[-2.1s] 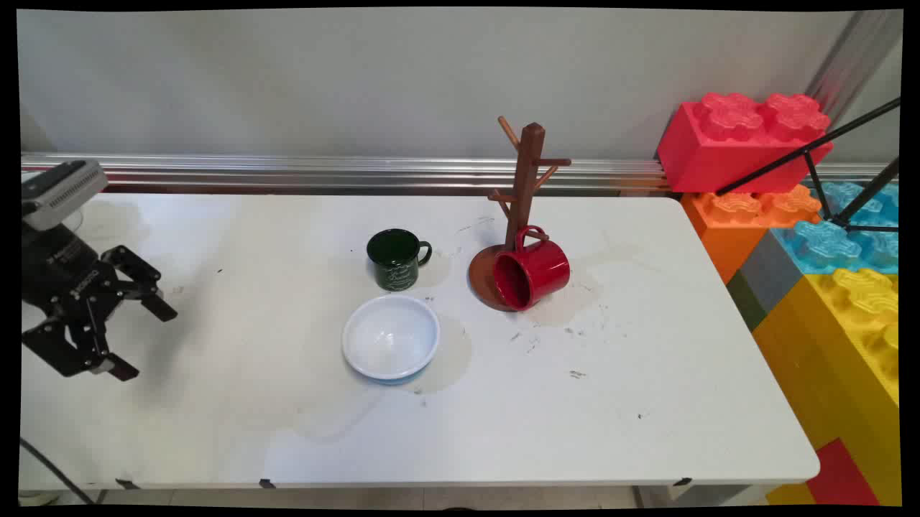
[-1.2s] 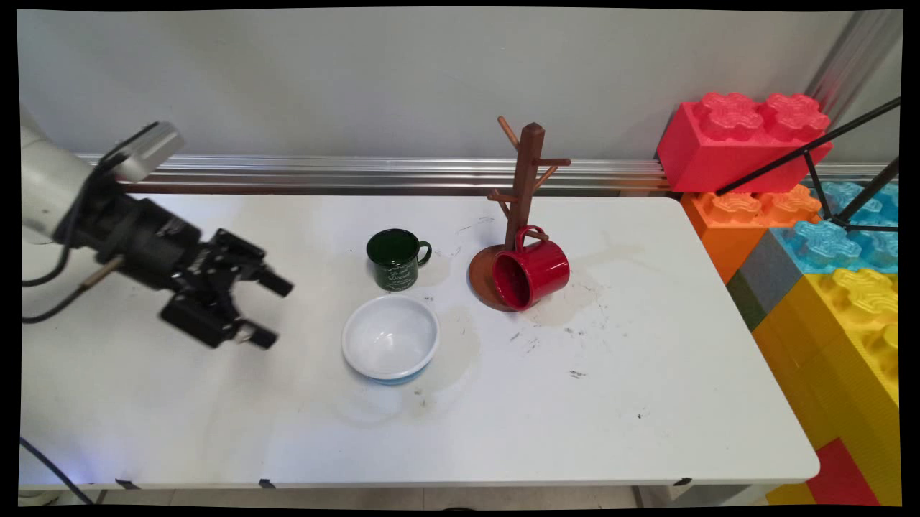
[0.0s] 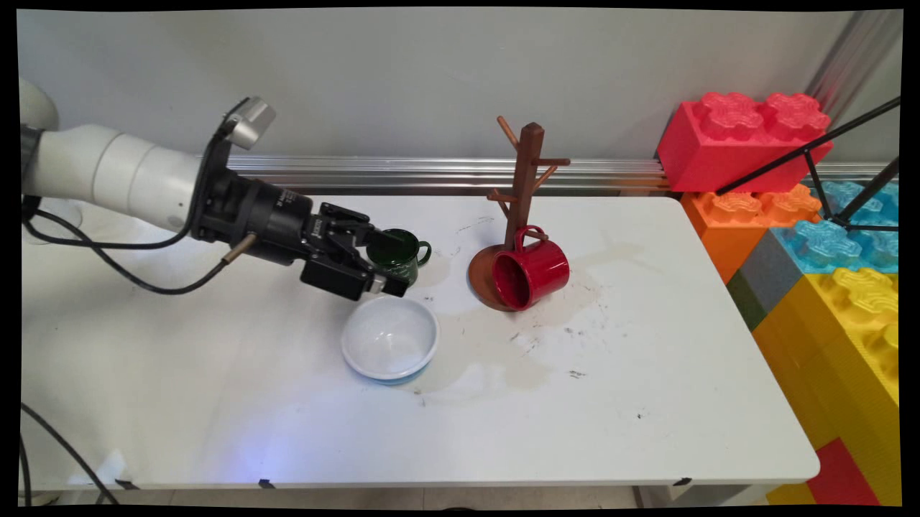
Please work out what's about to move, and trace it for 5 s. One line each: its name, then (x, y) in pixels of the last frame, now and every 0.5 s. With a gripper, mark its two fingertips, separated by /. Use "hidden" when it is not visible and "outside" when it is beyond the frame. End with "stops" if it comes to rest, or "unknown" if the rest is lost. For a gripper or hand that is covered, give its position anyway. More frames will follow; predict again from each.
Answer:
black robot gripper: (405, 287)/(398, 247) (448, 289)/(433, 254) (475, 294)/(457, 262) (500, 300)/(479, 270) (525, 306)/(502, 279) (539, 302)/(512, 279) (551, 298)/(524, 275) (561, 293)/(533, 270) (558, 287)/(536, 270) (550, 282)/(538, 273) (548, 277)/(542, 272)

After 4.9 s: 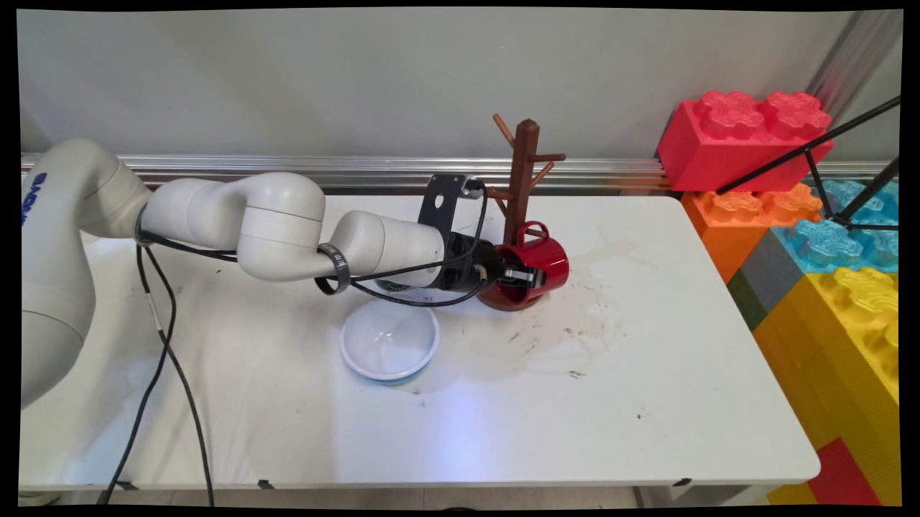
red mug: (530, 267) (541, 261) (553, 273) (564, 283) (567, 283) (559, 281) (546, 275) (539, 277) (533, 288) (526, 302) (517, 316)
black robot gripper: (545, 279)/(539, 274) (556, 272)/(550, 268) (566, 284)/(561, 280) (576, 296)/(569, 291) (577, 300)/(569, 294) (566, 300)/(559, 294) (550, 295)/(545, 289) (543, 300)/(538, 294) (538, 312)/(533, 305) (533, 325)/(529, 318) (526, 340)/(523, 333)

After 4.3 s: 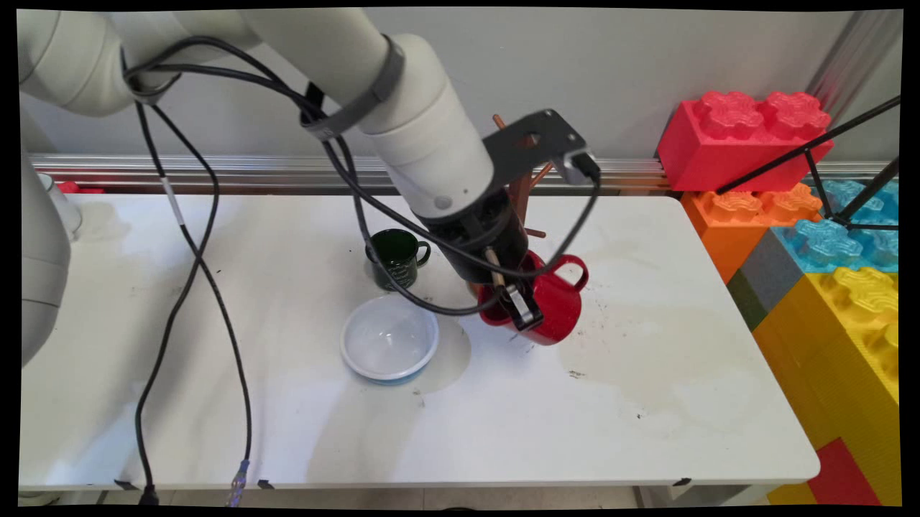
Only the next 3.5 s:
red mug: (529, 297) (520, 311) (511, 325) (503, 338) (495, 350) (488, 361) (491, 368) (497, 369)
black robot gripper: (535, 320)/(530, 313) (528, 335)/(525, 328) (522, 351)/(519, 343) (515, 366)/(513, 358) (507, 378)/(506, 371) (500, 390)/(498, 382) (502, 402)/(498, 376) (507, 409)/(502, 366)

